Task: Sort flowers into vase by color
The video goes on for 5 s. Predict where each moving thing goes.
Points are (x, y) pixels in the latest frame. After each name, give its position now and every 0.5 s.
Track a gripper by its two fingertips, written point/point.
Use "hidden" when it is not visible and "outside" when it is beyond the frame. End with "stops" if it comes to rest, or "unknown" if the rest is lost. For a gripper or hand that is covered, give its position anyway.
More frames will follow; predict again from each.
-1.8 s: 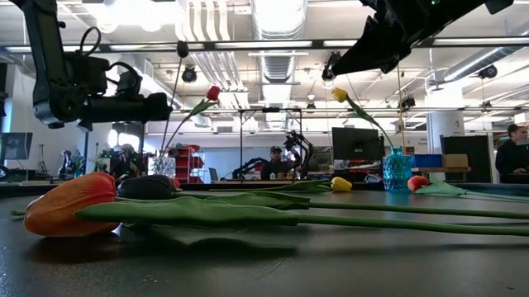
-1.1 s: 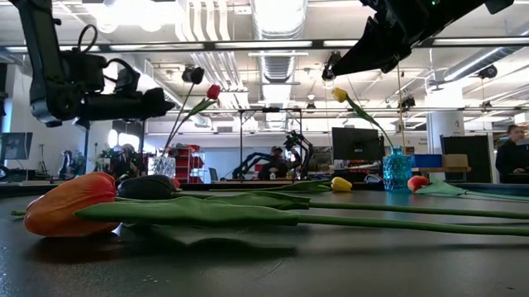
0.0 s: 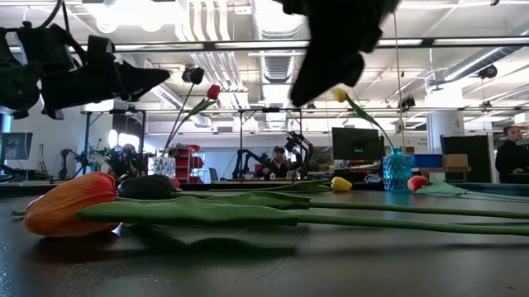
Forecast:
orange tulip: (223, 214) (223, 214) (225, 214) (277, 107) (323, 26) (351, 41) (381, 52) (386, 70) (383, 83) (386, 95) (389, 108)
left gripper: (170, 73)/(169, 76) (169, 69)/(167, 72) (170, 73)/(169, 75) (167, 62)/(165, 65) (165, 53)/(163, 56) (171, 54)/(169, 57) (180, 65)/(178, 69) (183, 70)/(181, 73) stops
right gripper: (291, 101)/(298, 106) (225, 141)/(248, 153) (234, 238)/(255, 223) (253, 109)/(267, 103) (281, 10)/(288, 12) (333, 28)/(337, 30) (373, 35)/(377, 35) (379, 53)/(384, 53) (377, 62)/(382, 62) (379, 74)/(384, 74) (384, 87)/(388, 87)

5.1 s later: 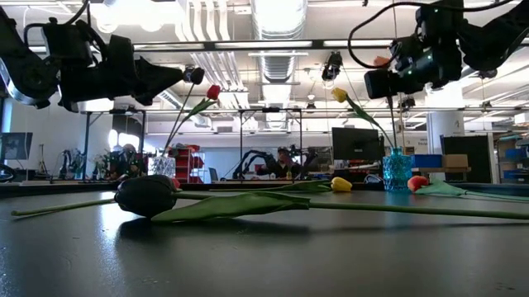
red tulip: (114, 198) (114, 198) (114, 198) (114, 198) (114, 198) (114, 198) (114, 198) (114, 198) (114, 198) (114, 198) (120, 180)
left gripper: (184, 73)/(182, 77) (184, 75)/(183, 78) (184, 74)/(182, 78) (184, 73)/(182, 76) (186, 71)/(184, 73) (193, 67)/(188, 64) (185, 103)/(179, 100) (173, 139)/(164, 140) (160, 162)/(143, 169) (151, 193)/(142, 193) (157, 176)/(151, 177)
right gripper: (384, 89)/(389, 89) (384, 98)/(392, 99) (378, 96)/(391, 101) (374, 81)/(386, 96) (379, 65)/(389, 92) (390, 57)/(396, 97) (392, 80)/(394, 103) (393, 102)/(393, 109) (393, 111)/(395, 115) stops

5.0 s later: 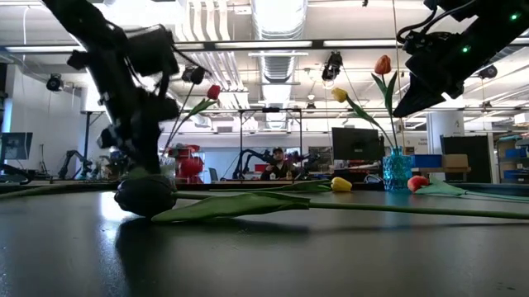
red tulip: (120, 180) (155, 70) (149, 46) (153, 57) (160, 76) (165, 95) (165, 111) stops
left gripper: (157, 176)/(151, 177) (169, 57)/(164, 59) (155, 18)/(151, 19) (158, 27)/(154, 29) (166, 49)/(162, 50) (173, 70)/(168, 70) (172, 86)/(167, 86) (171, 92)/(163, 92) (168, 90)/(155, 87) (164, 85)/(144, 80) (162, 77)/(146, 76)
right gripper: (393, 113)/(396, 116) (389, 111)/(393, 114) (382, 103)/(386, 106) (380, 100)/(383, 103) (379, 98)/(382, 102) (377, 96)/(380, 99) (376, 94)/(379, 98) (374, 92)/(378, 97) (374, 92)/(378, 97) (374, 92)/(377, 96) (364, 91)/(368, 96)

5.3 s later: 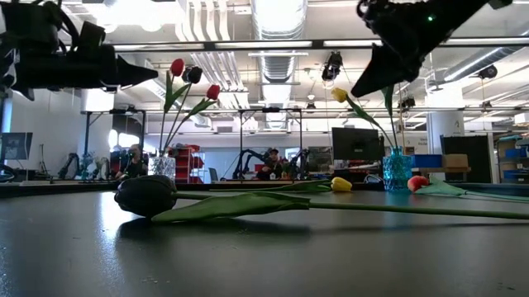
yellow tulip: (298, 186) (298, 186) (298, 186) (298, 186) (298, 186) (298, 186) (298, 186) (297, 186) (296, 185) (295, 183) (305, 120)
left gripper: (158, 74)/(155, 75) (159, 77)/(156, 79) (163, 77)/(161, 80) (193, 85)/(191, 88) (250, 115)/(246, 117) (276, 141)/(272, 143) (276, 171)/(266, 174) (270, 183)/(257, 184) (262, 182)/(254, 183) (254, 180)/(250, 181) (270, 133)/(266, 134)
right gripper: (350, 92)/(355, 97) (291, 100)/(304, 105) (272, 102)/(282, 103) (317, 99)/(321, 101) (357, 111)/(361, 114) (365, 112)/(369, 116) (364, 112)/(368, 116) (363, 111)/(368, 115) (362, 111)/(367, 115) (361, 110)/(366, 114) (357, 104)/(361, 107)

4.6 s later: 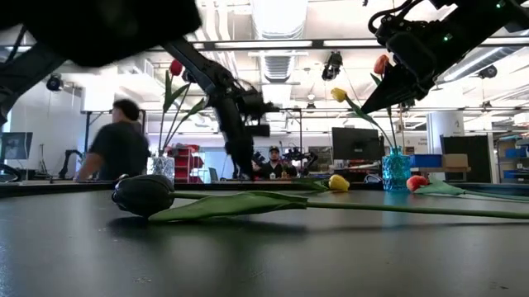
yellow tulip: (294, 183) (307, 104) (319, 53) (327, 15) (329, 10) (328, 7) (330, 7) (331, 6) hidden hidden (394, 51)
left gripper: (253, 180)/(250, 181) (274, 121)/(270, 122) (299, 73)/(296, 75) (317, 35)/(315, 38) (323, 24)/(321, 26) (324, 23)/(322, 26) (323, 24)/(320, 26) (319, 37)/(315, 40) (307, 53)/(305, 58) (292, 48)/(290, 53) (277, 44)/(276, 49)
right gripper: (361, 110)/(365, 114) (356, 102)/(361, 106) (341, 41)/(349, 43) outside outside outside outside outside outside outside (388, 42)/(393, 45)

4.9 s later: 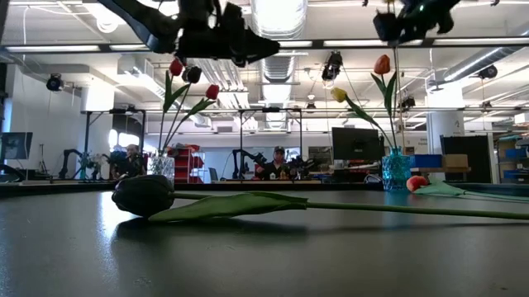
yellow tulip: (395, 48) (391, 63) (389, 76) (390, 83) (390, 84) (388, 87) (386, 94) (379, 117) (377, 121) stops
left gripper: (279, 45)/(278, 50) (269, 40)/(267, 45) (260, 37)/(259, 42) (260, 37)/(259, 42) (260, 37)/(259, 42) (260, 37)/(259, 42) (260, 37)/(259, 42) (260, 37)/(259, 42) (259, 45)/(257, 50) (242, 45)/(241, 49) (216, 57)/(214, 61)
right gripper: (388, 40)/(393, 42) (385, 53)/(389, 56) (382, 66)/(386, 69) (383, 75)/(387, 78) (383, 76)/(387, 79) (382, 79)/(386, 81) (378, 83)/(384, 87) (371, 69)/(388, 87) (377, 34)/(387, 66) (387, 38)/(393, 49) (369, 55)/(374, 59)

